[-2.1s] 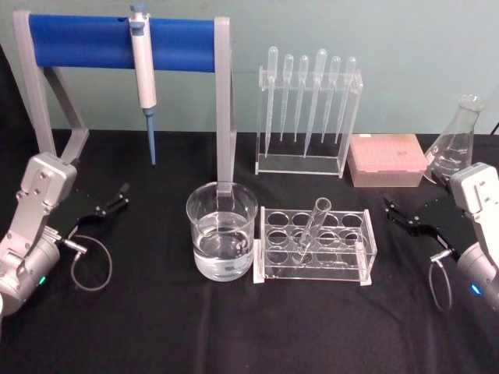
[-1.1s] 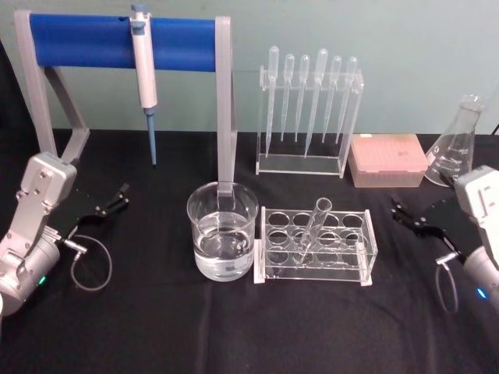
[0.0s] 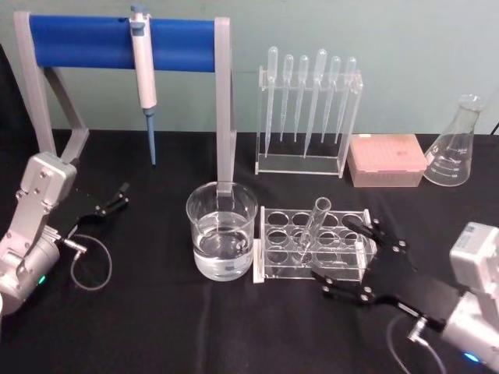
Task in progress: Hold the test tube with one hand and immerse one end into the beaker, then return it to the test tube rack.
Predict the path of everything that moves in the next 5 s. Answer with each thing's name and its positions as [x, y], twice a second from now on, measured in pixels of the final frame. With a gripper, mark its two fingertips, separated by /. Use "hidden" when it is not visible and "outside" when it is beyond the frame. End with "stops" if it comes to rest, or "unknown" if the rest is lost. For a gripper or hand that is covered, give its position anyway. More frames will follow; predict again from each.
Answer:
glass test tube: [311, 231] [311, 231] [311, 231] [313, 226] [317, 211] [319, 201] [318, 195] stops
robot's right gripper: [318, 275]/[352, 228] [287, 240]/[325, 200] [286, 227]/[321, 193] [292, 218]/[311, 200] [307, 193]/[316, 184] [302, 166]/[310, 157] [302, 161]/[310, 152] stops

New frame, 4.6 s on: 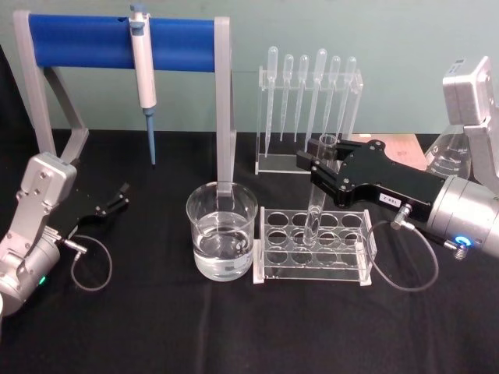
glass test tube: [318, 192] [318, 192] [318, 192] [318, 192] [318, 192] [303, 182] [264, 157] [233, 161] [224, 198] [224, 208] [223, 206]
robot's right gripper: [302, 161]/[310, 152] [302, 161]/[310, 152] [302, 161]/[310, 152] [302, 161]/[310, 152] [302, 161]/[310, 152] [302, 161]/[310, 152] [273, 110]/[281, 100] [204, 121]/[212, 112] [206, 175]/[213, 167] [203, 187]/[210, 177] [203, 182]/[210, 173]

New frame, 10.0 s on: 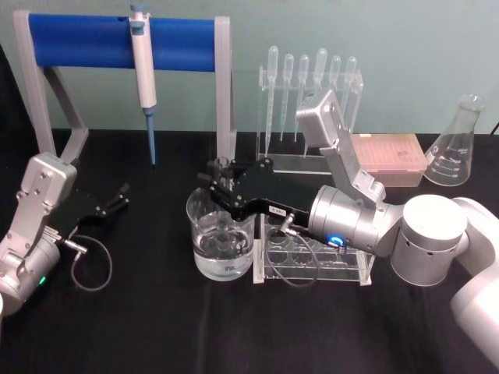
glass test tube: [223, 206] [223, 206] [223, 206] [223, 206] [223, 206] [223, 206] [223, 206] [223, 206] [223, 206] [223, 206] [218, 184]
robot's right gripper: [203, 182]/[210, 173] [203, 182]/[210, 173] [203, 182]/[210, 173] [203, 182]/[210, 173] [203, 182]/[210, 173] [203, 182]/[210, 173] [203, 182]/[210, 173] [203, 182]/[210, 173] [203, 182]/[210, 173] [203, 182]/[210, 173] [198, 152]/[206, 142]

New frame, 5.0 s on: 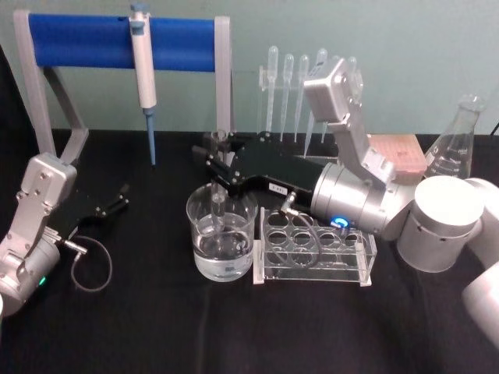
glass test tube: [218, 184] [262, 124] [311, 150] [316, 174] [312, 190] [310, 202] [306, 211] [299, 218] [296, 224] stops
robot's right gripper: [198, 152]/[206, 142] [233, 82]/[243, 71] [304, 123]/[314, 114] [300, 150]/[308, 141] [297, 158]/[306, 150] [296, 174]/[304, 166] [292, 186]/[300, 178] [288, 199]/[308, 179] [337, 226]/[378, 193] [406, 189]/[457, 175] [380, 212]/[426, 195]

